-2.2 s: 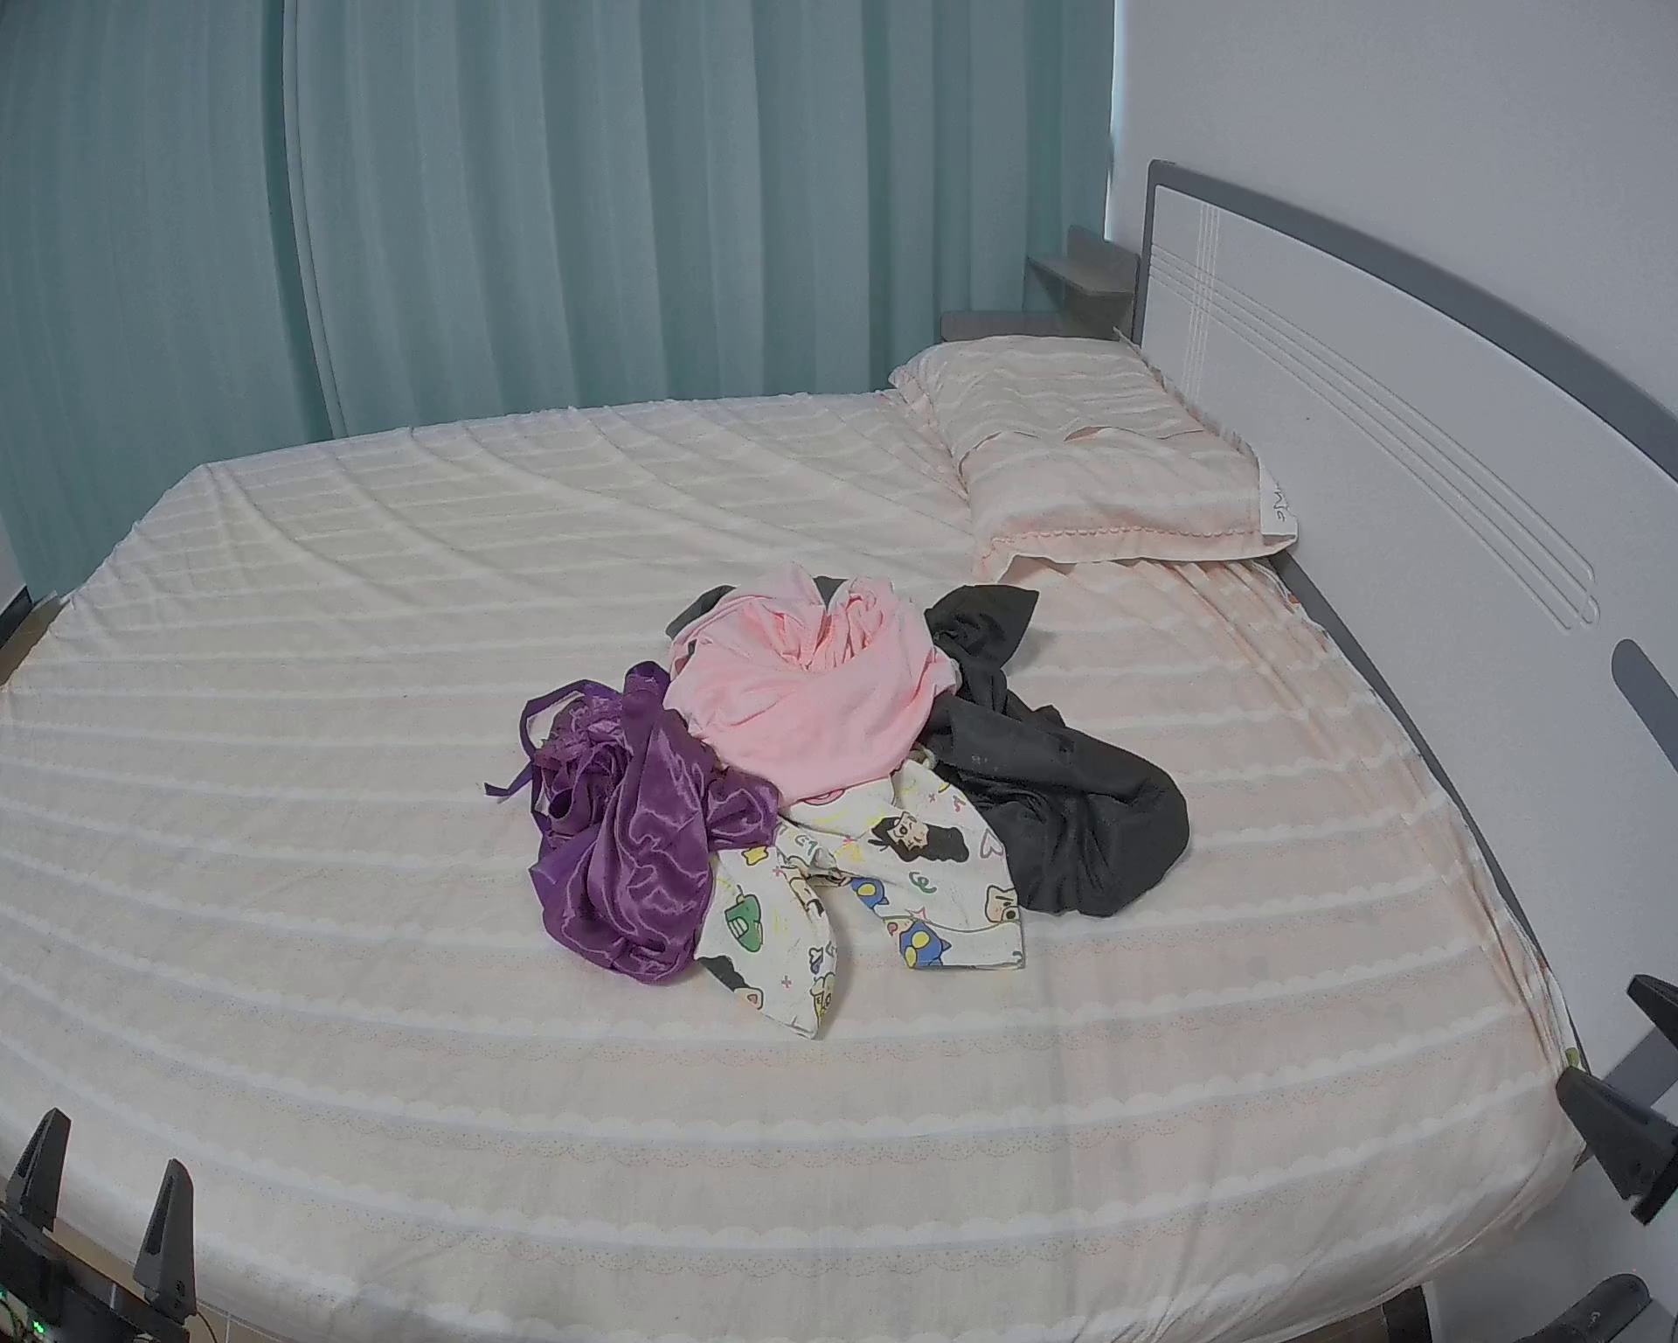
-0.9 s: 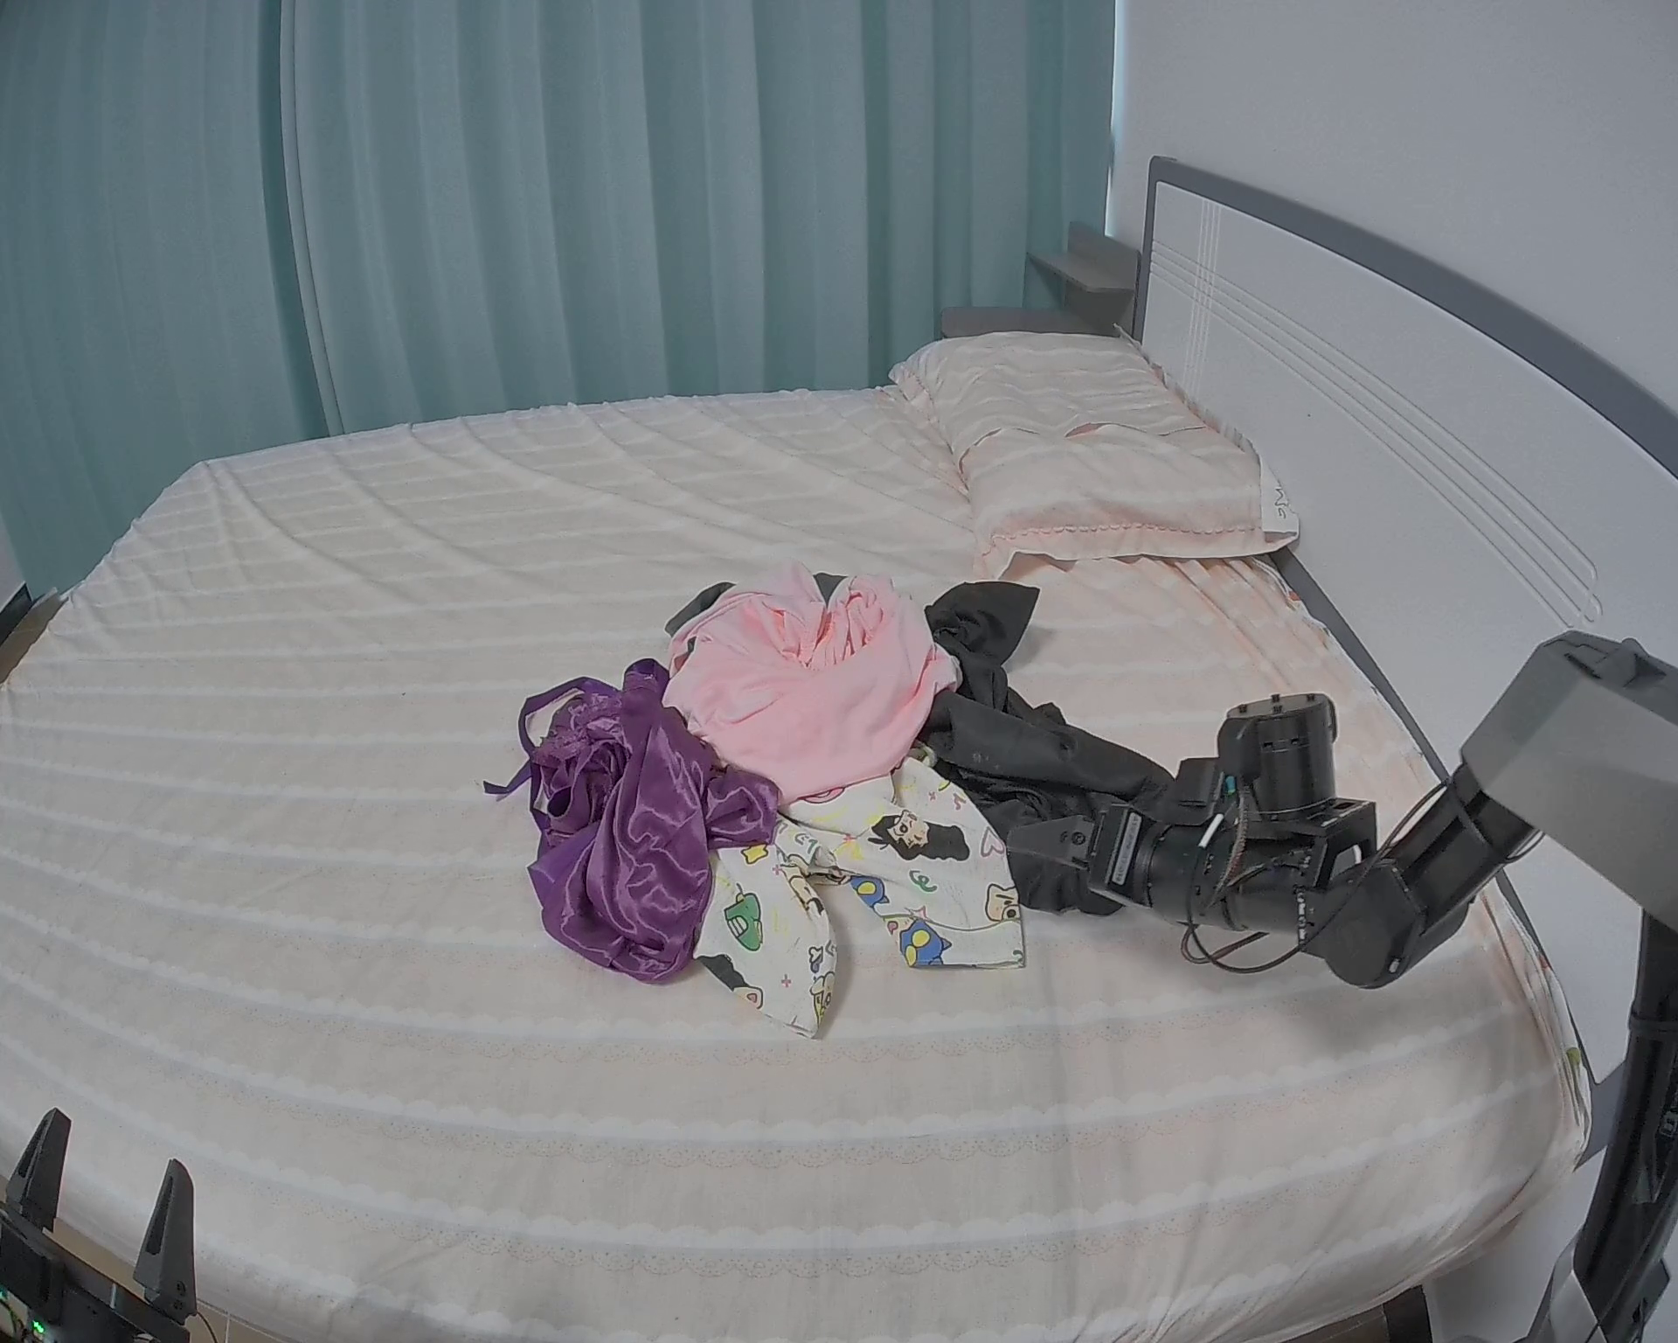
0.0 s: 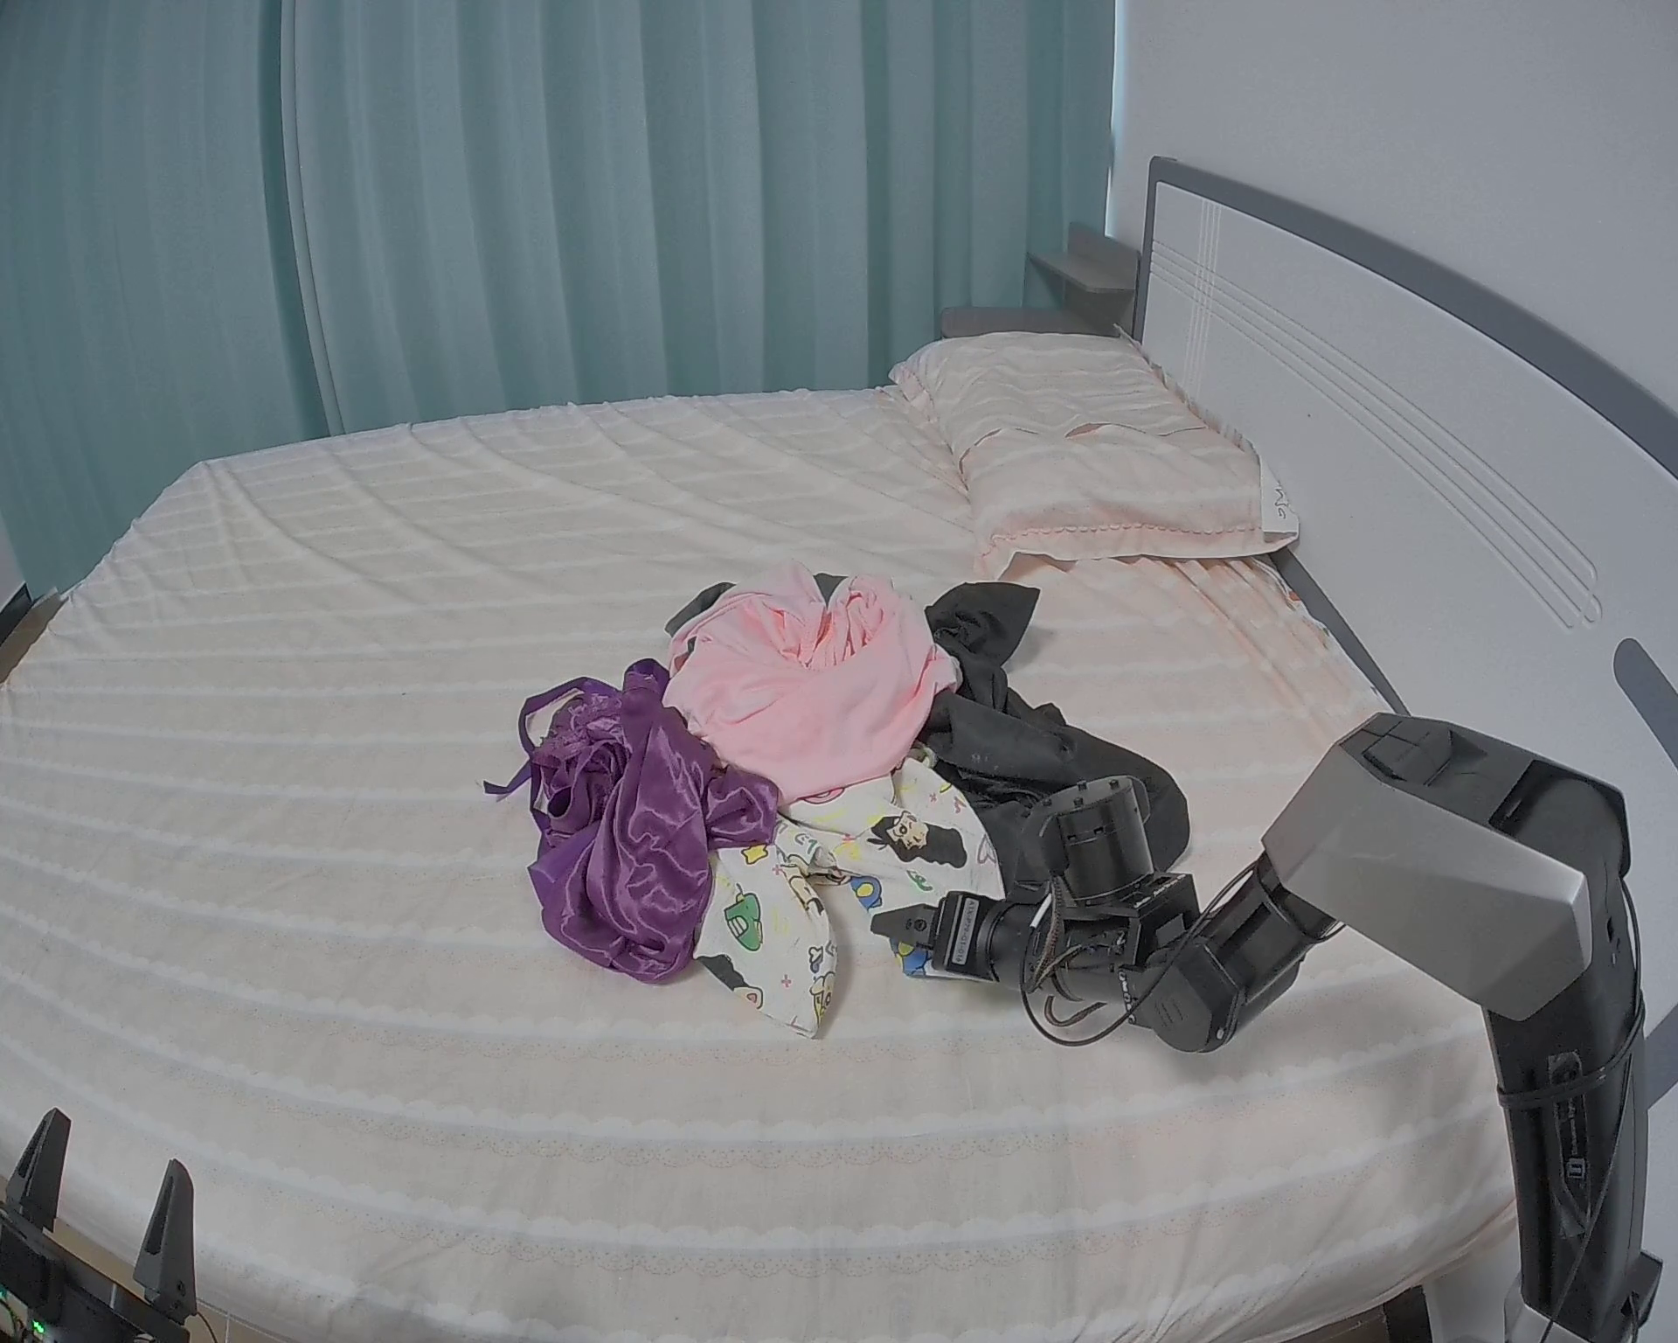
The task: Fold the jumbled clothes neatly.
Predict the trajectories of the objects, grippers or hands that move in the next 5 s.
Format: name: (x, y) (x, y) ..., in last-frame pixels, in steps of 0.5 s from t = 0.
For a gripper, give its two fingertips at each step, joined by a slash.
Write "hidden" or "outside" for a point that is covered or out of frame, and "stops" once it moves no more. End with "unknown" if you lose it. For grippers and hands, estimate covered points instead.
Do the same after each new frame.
white cartoon-print shirt: (842, 860) (845, 865) (861, 877) (920, 914) (932, 931) (946, 925) (983, 908) (998, 908) stops
robot's left gripper: (63, 1115)/(177, 1164) (63, 1115)/(177, 1164) (63, 1115)/(177, 1164) (66, 1113)/(185, 1171) (72, 1110)/(197, 1180) (59, 1107)/(176, 1162) (61, 1001)/(193, 1140) (329, 1016)/(448, 1159) (506, 987)/(652, 1061) (635, 1019)/(785, 1047) (680, 1012)/(821, 1013)
robot's right gripper: (883, 919)/(981, 945) (933, 947)/(941, 949) (1009, 981)/(1016, 983) (1153, 1062)/(1157, 1065) (1224, 1049)/(1225, 1052) (1251, 999)/(1251, 1002) (1298, 908)/(1295, 911) (1324, 884)/(1320, 886) (1321, 874)/(1318, 877) stops

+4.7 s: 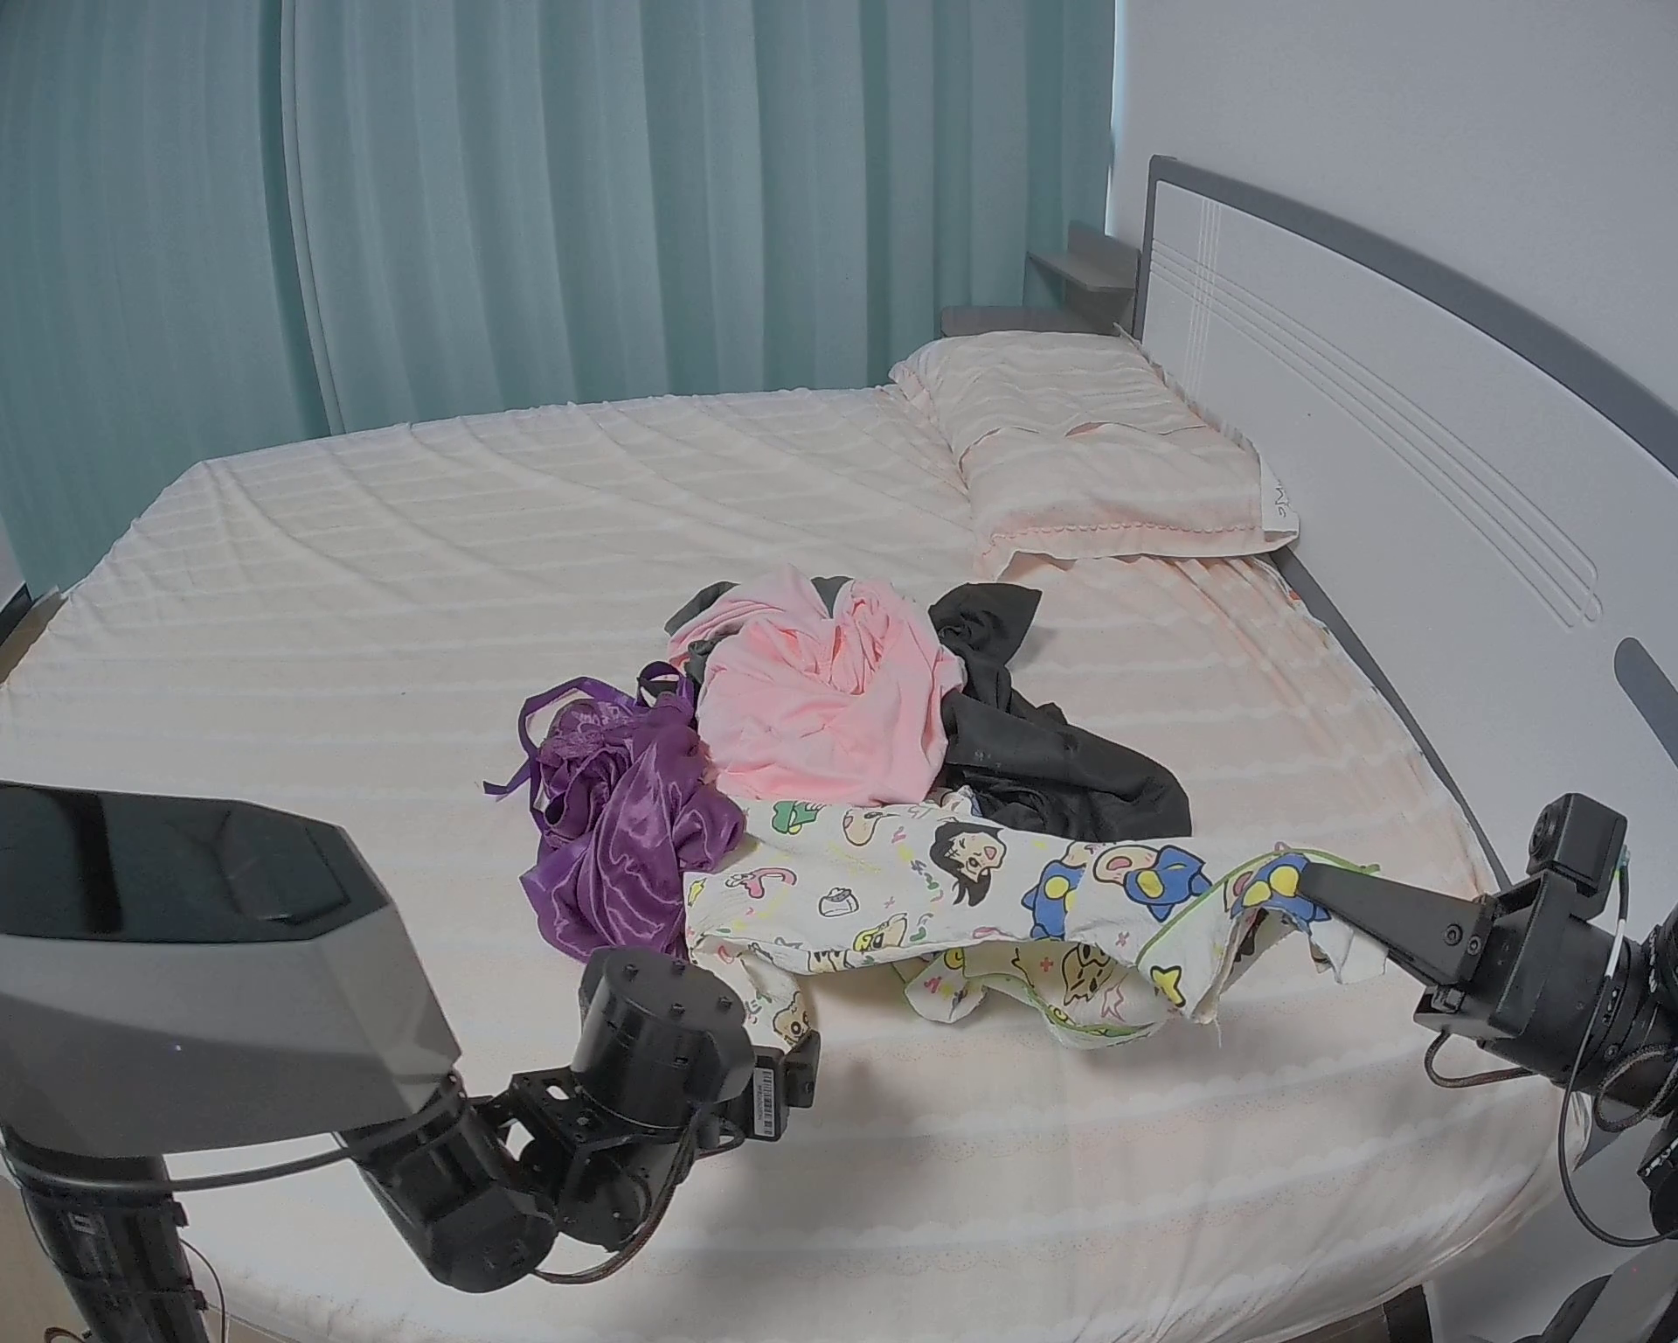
white cartoon-print shirt: (1002, 913) (999, 913) (999, 913) (969, 903) (939, 894) (862, 814) (857, 927) (891, 999) (897, 992) (889, 958) (886, 939)
robot's left gripper: (656, 1019)/(803, 1037) (694, 1000)/(830, 992) (739, 992)/(763, 988) (666, 965)/(675, 964) (538, 801)/(547, 797) (421, 582)/(430, 574) (427, 681)/(435, 675) (522, 879)/(531, 875) (553, 941)/(562, 938) (555, 946)/(565, 943) (537, 935)/(546, 931)
robot's right gripper: (1310, 874)/(1308, 877) (1310, 872)/(1308, 875) (1308, 876)/(1306, 878) (1310, 870)/(1308, 873) (1296, 827)/(1296, 831) (1345, 555)/(1344, 561) (1328, 728)/(1328, 733) (1203, 881)/(1207, 884) (1205, 905)/(1209, 907) stops

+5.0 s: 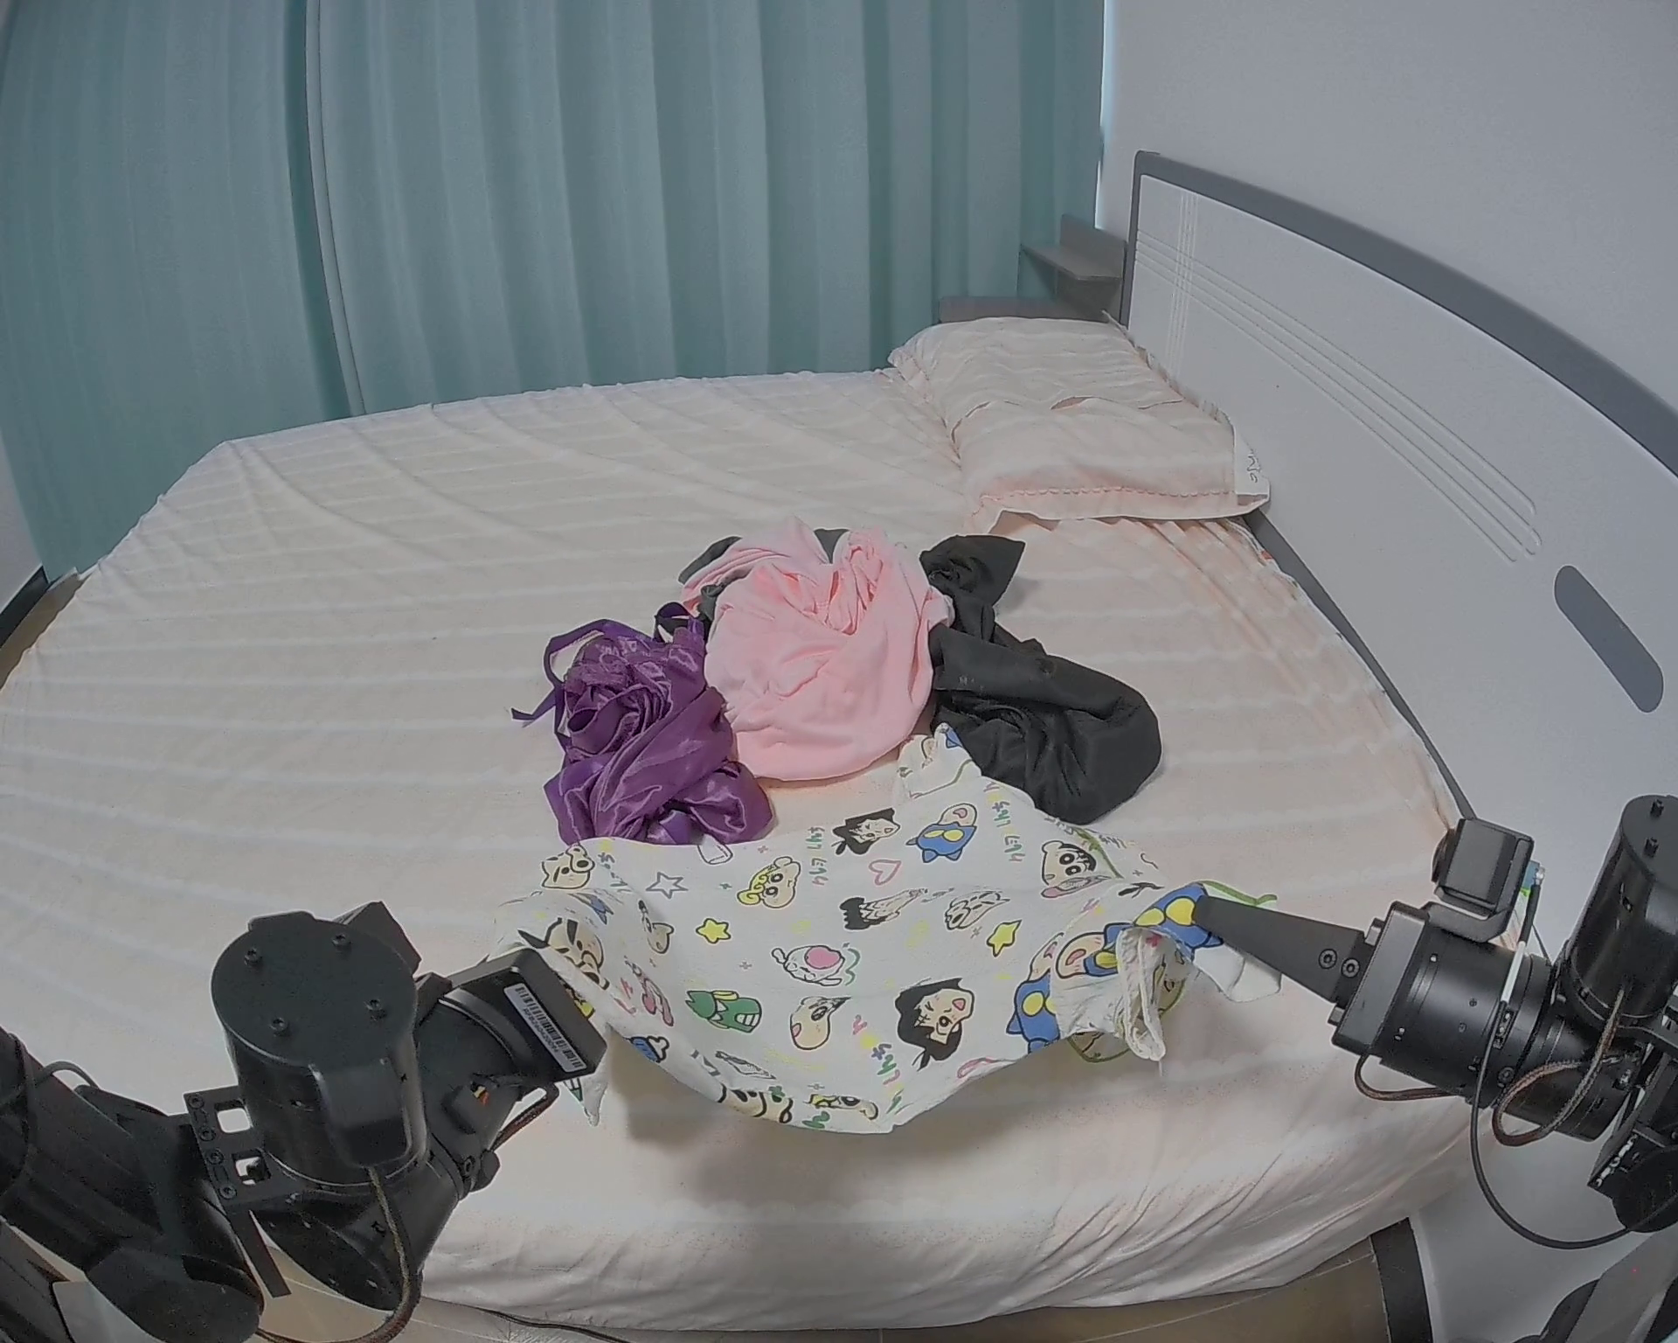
white cartoon-print shirt: (886, 939) (912, 939) (944, 944) (965, 968) (976, 987) (987, 1004) (997, 1015) (999, 1002) (994, 978) (981, 960) (905, 879)
robot's left gripper: (537, 935)/(546, 931) (530, 930)/(539, 927) (537, 931)/(546, 928) (538, 932)/(547, 929) (540, 933)/(549, 930) (540, 935)/(550, 931) (542, 936)/(552, 932) (547, 938)/(557, 935) (538, 925)/(548, 921) (476, 868)/(486, 865) (297, 617)/(306, 611)
robot's right gripper: (1203, 908)/(1207, 910) (1213, 888)/(1216, 891) (1215, 880)/(1219, 882) (1214, 879)/(1218, 881) (1214, 879)/(1217, 881) (1215, 876)/(1219, 878) (1221, 871)/(1224, 873) (1234, 864)/(1238, 866) (1286, 829)/(1288, 832) (1397, 810)/(1398, 808) (1623, 461)/(1615, 464)

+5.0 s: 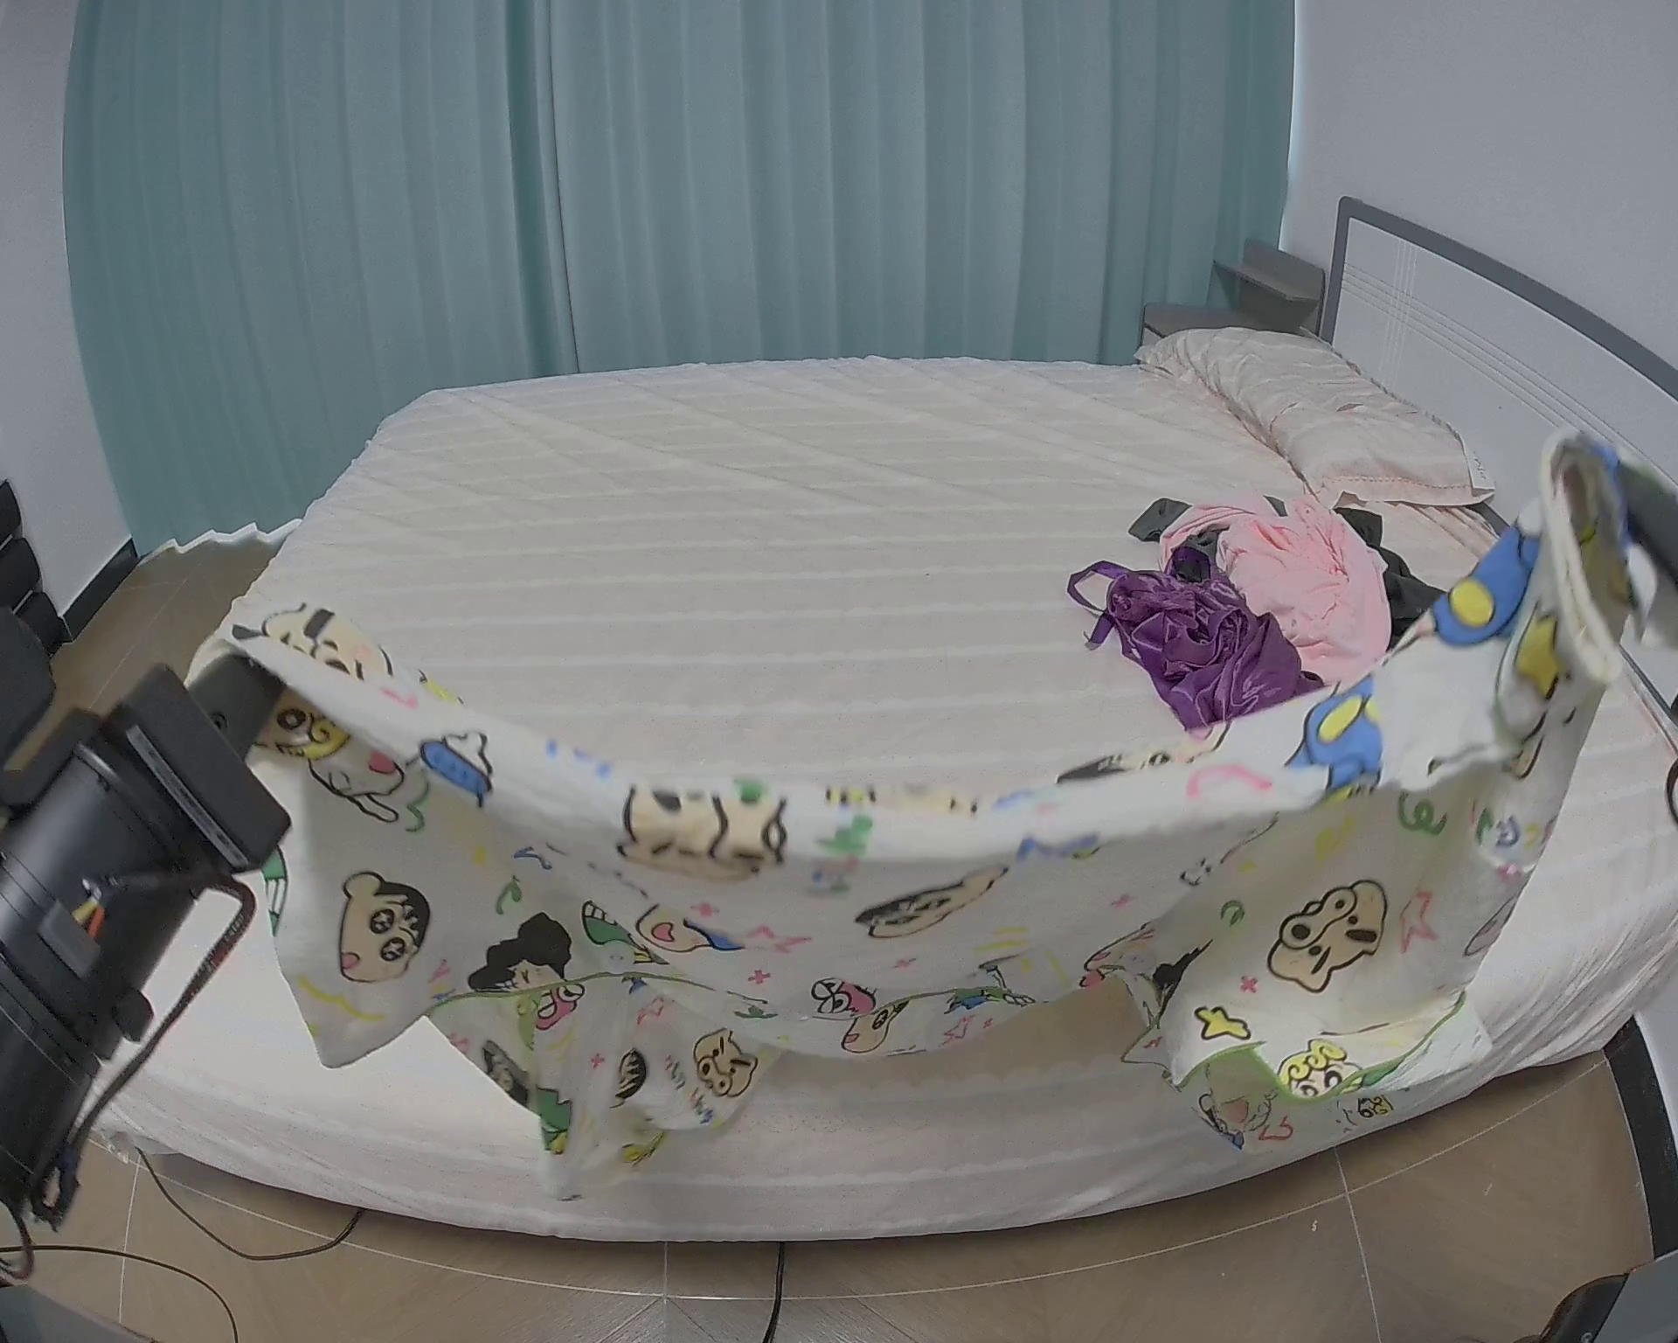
white cartoon-print shirt: (905, 879) (865, 748) (882, 805) (893, 868) (896, 938) (890, 985) (886, 1002) stops
robot's left gripper: (297, 617)/(306, 611) (239, 476)/(248, 468) (388, 540)/(398, 534) (486, 606)/(494, 602) (521, 675)/(605, 632) (467, 711)/(569, 649) (440, 760)/(547, 694) (445, 858)/(560, 779) (480, 926)/(585, 834) stops
robot's right gripper: (1623, 461)/(1615, 464) (1507, 244)/(1506, 252) (1322, 309)/(1326, 315) (1223, 422)/(1229, 427) (1154, 510)/(1169, 521) (1129, 530)/(1207, 595) (1180, 656)/(1258, 715) (1247, 813)/(1315, 868) (1226, 896)/(1280, 947) (1225, 889)/(1267, 950) (1256, 918)/(1258, 922)

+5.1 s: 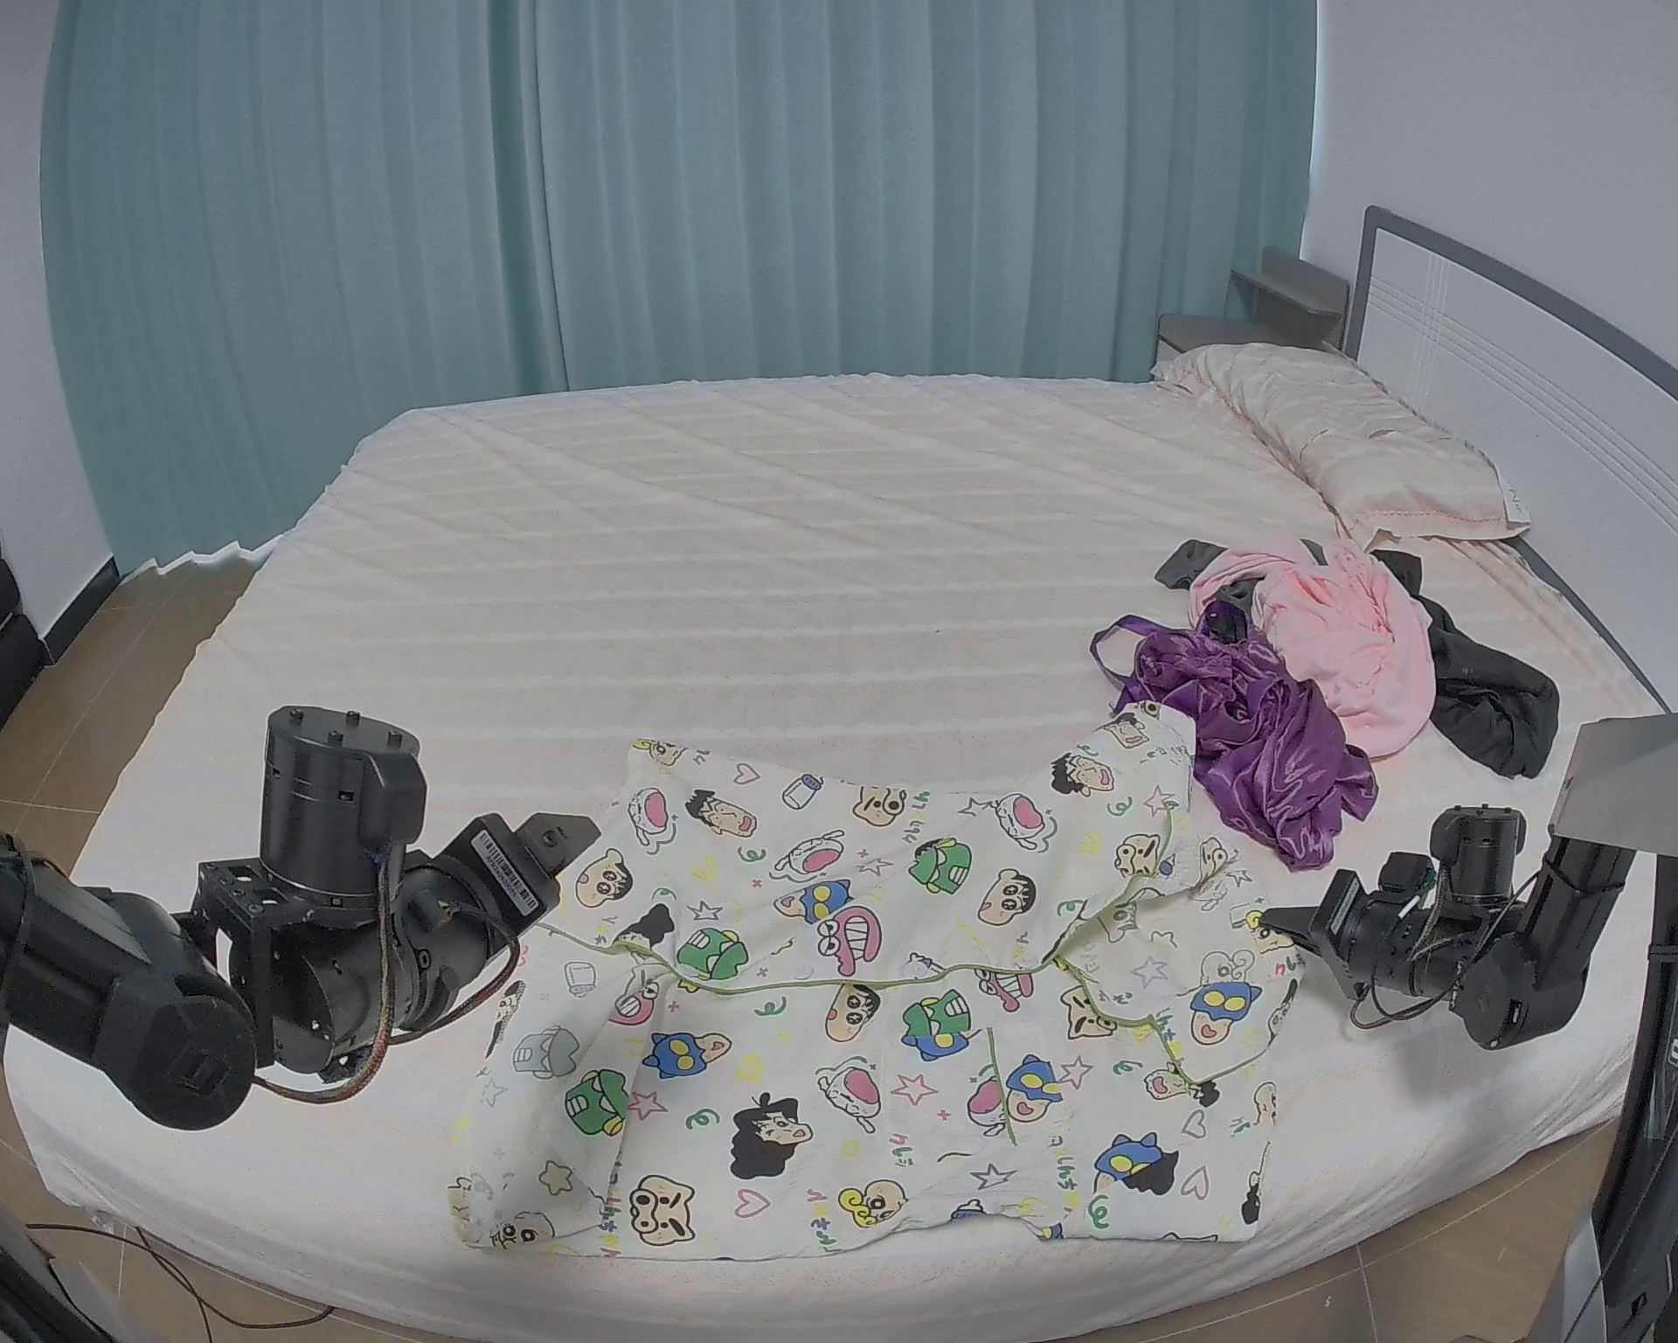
white cartoon-print shirt: (889, 999) (917, 992) stops
robot's left gripper: (481, 927)/(588, 834) (486, 941)/(594, 851) (493, 970)/(602, 886) (532, 1093)/(632, 1009) (571, 1131)/(667, 1048) (577, 1128)/(665, 1045) (599, 1076)/(605, 1071) (552, 983)/(557, 978) (520, 947)/(525, 942) (484, 983)/(554, 909) (466, 948)/(540, 862)
robot's right gripper: (1266, 917)/(1268, 920) (1344, 899)/(1346, 903) (1354, 890)/(1364, 908) (1329, 876)/(1377, 946) (1338, 860)/(1389, 931) (1363, 836)/(1415, 909) stops

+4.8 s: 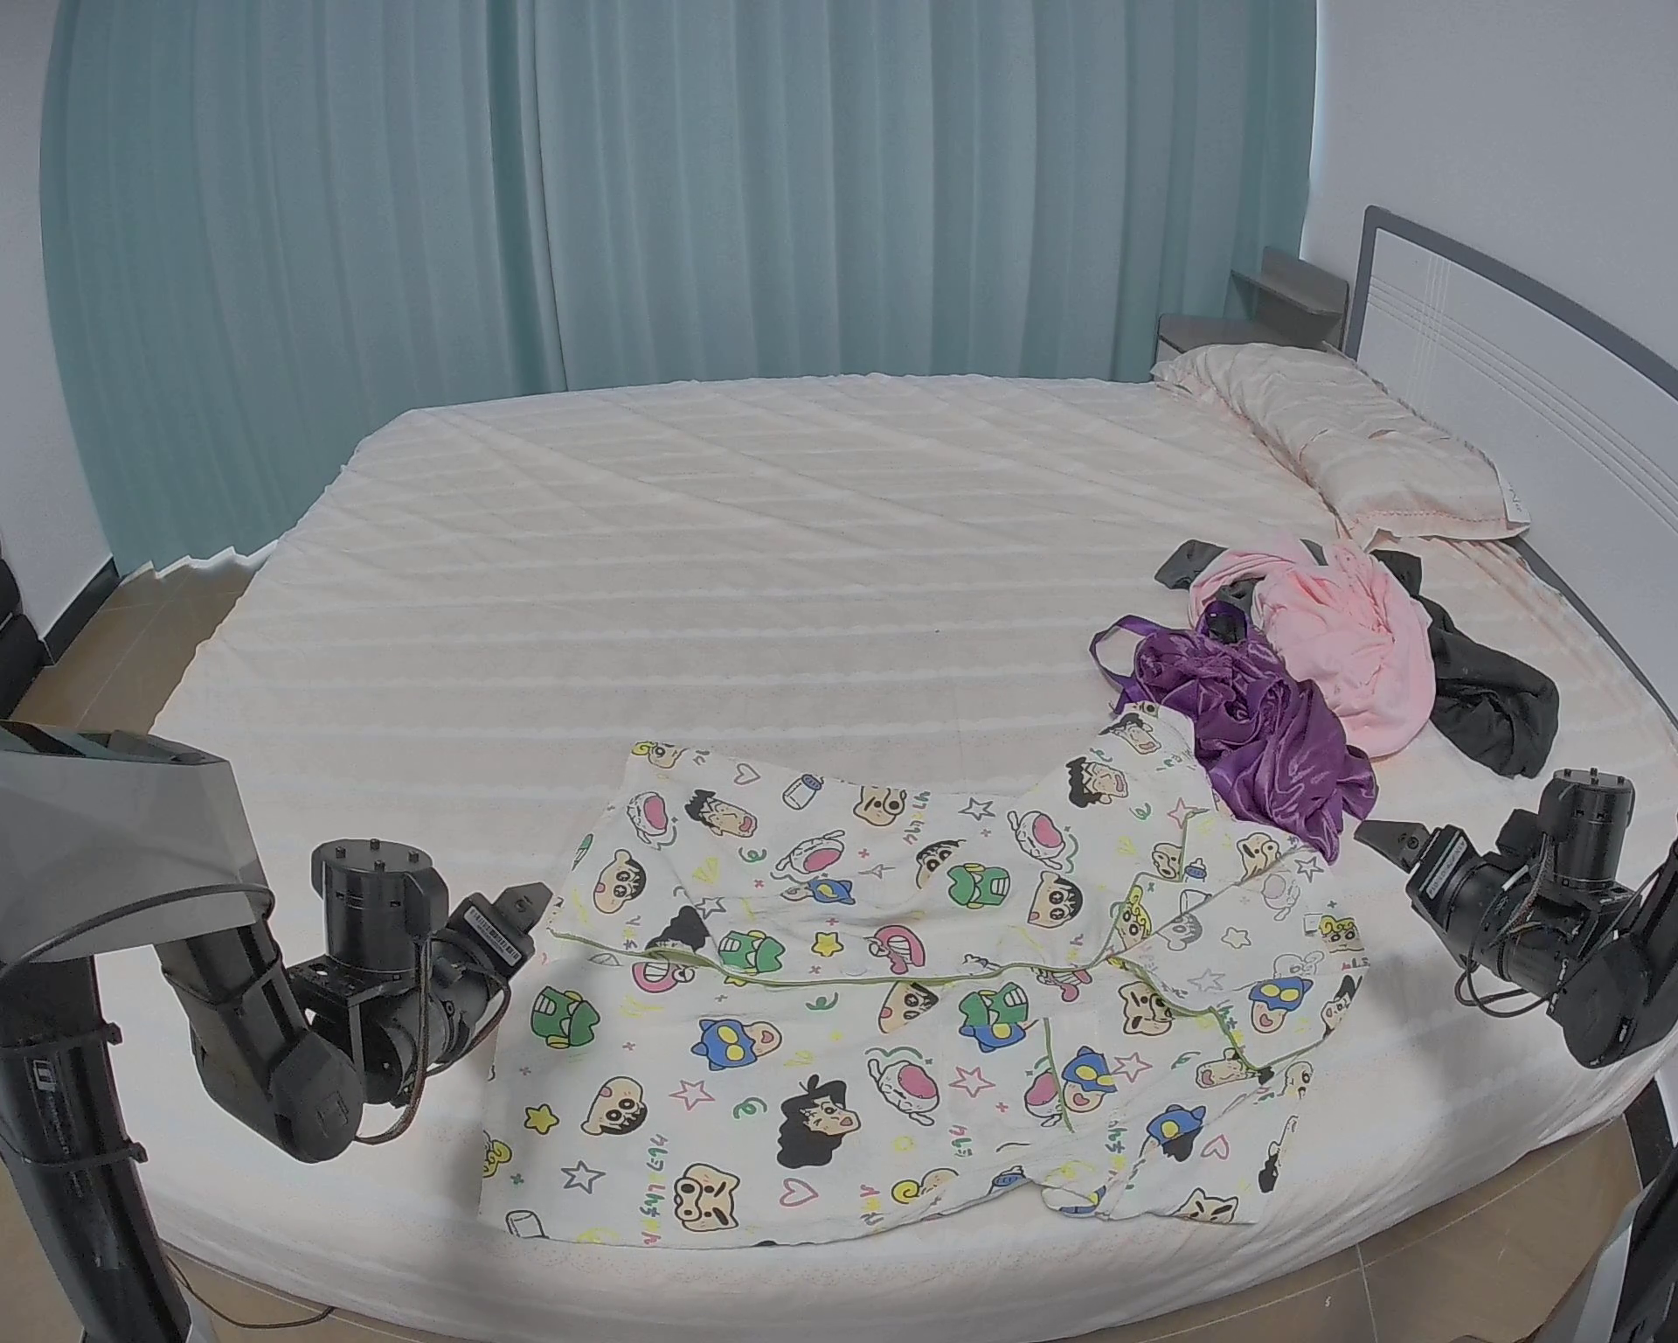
robot's left gripper: (469, 979)/(543, 897) (499, 962)/(577, 881) (497, 987)/(578, 921) (516, 993)/(594, 930) (560, 1069)/(653, 1039) (576, 1098)/(673, 1077) (593, 1163)/(699, 1155) (574, 1123)/(677, 1110) (541, 1084)/(645, 1058) (571, 1088)/(657, 1062) (607, 1058)/(612, 1056)
robot's right gripper: (1365, 830)/(1418, 901) (1368, 827)/(1423, 896) (1345, 841)/(1403, 907) (1339, 845)/(1397, 911) stops

